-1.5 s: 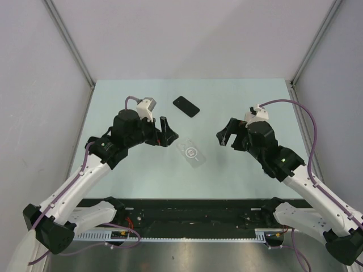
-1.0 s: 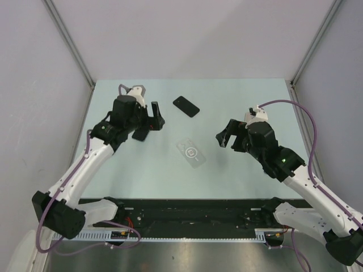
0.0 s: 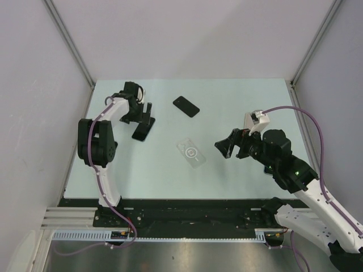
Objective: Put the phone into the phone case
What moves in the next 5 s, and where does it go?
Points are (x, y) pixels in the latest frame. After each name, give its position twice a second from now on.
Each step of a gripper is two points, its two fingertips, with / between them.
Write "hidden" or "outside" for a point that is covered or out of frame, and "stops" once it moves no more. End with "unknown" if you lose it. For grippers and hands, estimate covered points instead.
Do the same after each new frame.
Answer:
black phone: (143, 128) (144, 128) (145, 129) (145, 130) (150, 141) (151, 141) (151, 141) (152, 142) (160, 145) (164, 152) (167, 156)
beige phone case: (252, 125) (252, 125) (252, 125) (252, 125) (252, 125) (252, 125) (252, 125) (238, 133) (231, 156) (230, 159) (230, 159)
robot's left gripper: (130, 123)/(147, 125) (133, 128)/(149, 129) (137, 130)/(152, 133) (139, 134)/(151, 136) (144, 145)/(156, 144) (145, 146)/(157, 145) (145, 146)/(158, 145) (147, 146)/(159, 145) (155, 150)/(167, 149) (159, 158)/(170, 156) (163, 161)/(172, 158)
robot's right gripper: (216, 143)/(233, 140) (218, 141)/(235, 139) (227, 135)/(245, 137) (237, 128)/(256, 133) (260, 132)/(271, 137) (261, 130)/(267, 132) (257, 134)/(259, 135) (247, 141)/(247, 141) (240, 167)/(240, 167) (224, 156)/(234, 159) (185, 145)/(192, 149)

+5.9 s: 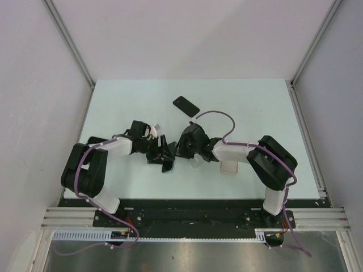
black phone: (169, 157) (170, 157) (204, 141) (228, 148) (232, 155) (232, 156) (231, 156) (229, 156) (229, 157) stops
robot's left gripper: (165, 163)/(174, 159) (163, 163)/(176, 158) (166, 150)/(175, 149) (189, 149)/(189, 149) (211, 154)/(211, 154) (216, 160)/(216, 160) (219, 163)/(219, 163) (220, 163)/(220, 163) (220, 164)/(220, 164) (219, 166)/(225, 167) (220, 161)/(227, 162)
robot's right gripper: (172, 153)/(175, 154) (174, 154)/(174, 154) (199, 137)/(199, 137) (238, 143)/(238, 143) (238, 155)/(238, 155) (237, 153)/(237, 153) (235, 153)/(235, 153) (234, 154)/(234, 154) (235, 154)/(236, 155) (238, 156)/(243, 159) (241, 156)/(244, 157)

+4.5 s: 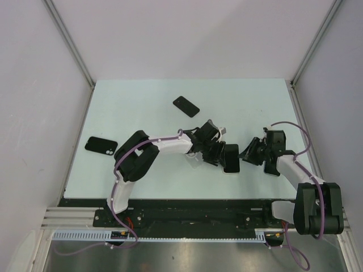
black phone: (231, 158) (231, 158) (230, 158) (230, 158) (230, 158) (229, 158) (228, 157) (227, 157) (227, 157) (227, 150) (218, 142)
beige phone case: (231, 159) (231, 159) (230, 159) (230, 159) (230, 159) (229, 159) (227, 158) (227, 157) (227, 157) (227, 151) (218, 142)
robot's left gripper: (219, 165)/(225, 166) (220, 161)/(227, 162) (222, 161)/(229, 163) (221, 161)/(228, 162) (219, 159)/(227, 161) (220, 160)/(227, 161) (220, 160)/(224, 160) (221, 162)/(224, 161) (220, 162)/(224, 162) (216, 161)/(223, 160) (201, 143)/(209, 142)
robot's right gripper: (239, 156)/(243, 158) (241, 156)/(243, 158) (238, 158)/(239, 158) (239, 154)/(243, 157) (237, 155)/(243, 159) (233, 157)/(238, 162) (231, 155)/(235, 160) (231, 155)/(233, 157) (231, 156)/(233, 158) (231, 158)/(231, 158) (223, 146)/(223, 146)

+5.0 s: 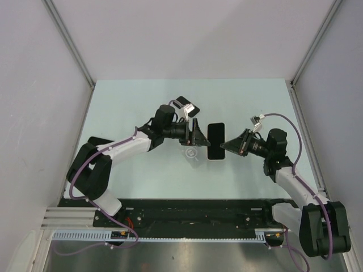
black phone: (216, 141) (212, 138) (209, 138) (208, 138) (206, 139) (204, 144) (203, 153) (204, 154) (204, 156) (202, 149) (201, 147)
beige phone case: (216, 142) (212, 139) (209, 139) (208, 139) (206, 139) (204, 144) (203, 153) (204, 154) (204, 156) (202, 149) (201, 147)
robot's left gripper: (202, 144)/(210, 143) (208, 145)/(211, 144) (208, 141)/(208, 141) (207, 141)/(207, 141) (205, 139)/(205, 139) (202, 147)/(203, 147) (201, 156)/(202, 156) (202, 157)/(202, 157) (201, 158)/(201, 158) (199, 151)/(200, 151) (199, 150)/(200, 150)
robot's right gripper: (221, 145)/(221, 145) (217, 143)/(217, 143) (216, 149)/(216, 150) (215, 154)/(216, 154) (214, 153)/(214, 153) (216, 145)/(219, 146) (215, 140)/(217, 141) (215, 141)/(215, 141) (212, 143)/(215, 143) (208, 147)/(212, 146) (208, 146)/(208, 146)

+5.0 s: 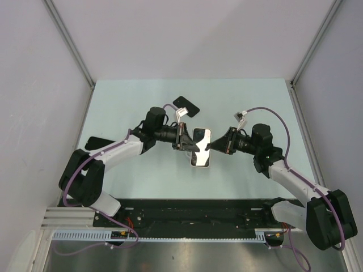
black phone: (201, 147) (189, 148) (168, 154) (166, 159) stops
beige phone case: (201, 147) (189, 149) (168, 154) (166, 159) stops
robot's left gripper: (199, 150)/(200, 150) (186, 149)/(186, 149) (167, 158)/(168, 158) (159, 163)/(164, 161) (151, 152)/(156, 150) (165, 147)/(165, 147) (169, 148)/(169, 148) (152, 140)/(166, 134) (97, 145)/(109, 131) (96, 155)/(103, 145) (103, 158)/(106, 153)
robot's right gripper: (208, 146)/(208, 146) (208, 145)/(217, 145) (215, 146)/(225, 147) (216, 149)/(226, 150) (216, 149)/(226, 150) (215, 149)/(225, 150) (213, 149)/(224, 150) (213, 151)/(224, 153) stops

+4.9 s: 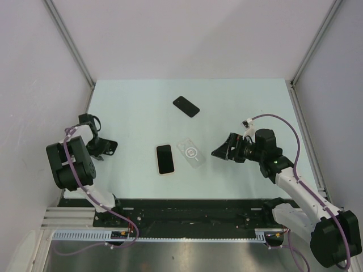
black phone case with camera cutouts: (101, 146) (119, 138) (154, 131) (194, 141) (203, 157) (207, 154) (234, 132) (234, 144) (234, 149) stops
robot's left gripper: (102, 159)/(107, 152) (112, 150)/(112, 150) (147, 133)/(147, 133) (188, 148)/(188, 148) (191, 158)/(191, 158) (183, 148)/(194, 162) (164, 122)/(182, 133) (160, 128)/(178, 137) (160, 127)/(178, 136) (163, 129)/(181, 138) (166, 133)/(184, 141)
robot's right gripper: (212, 153)/(223, 155) (212, 153)/(223, 156) (214, 144)/(226, 148) (219, 135)/(228, 137) (212, 147)/(219, 147) (219, 144)/(219, 144) (248, 132)/(248, 132) (248, 145)/(250, 149) (245, 147)/(254, 155) (263, 134)/(283, 138) (266, 151)/(285, 154)

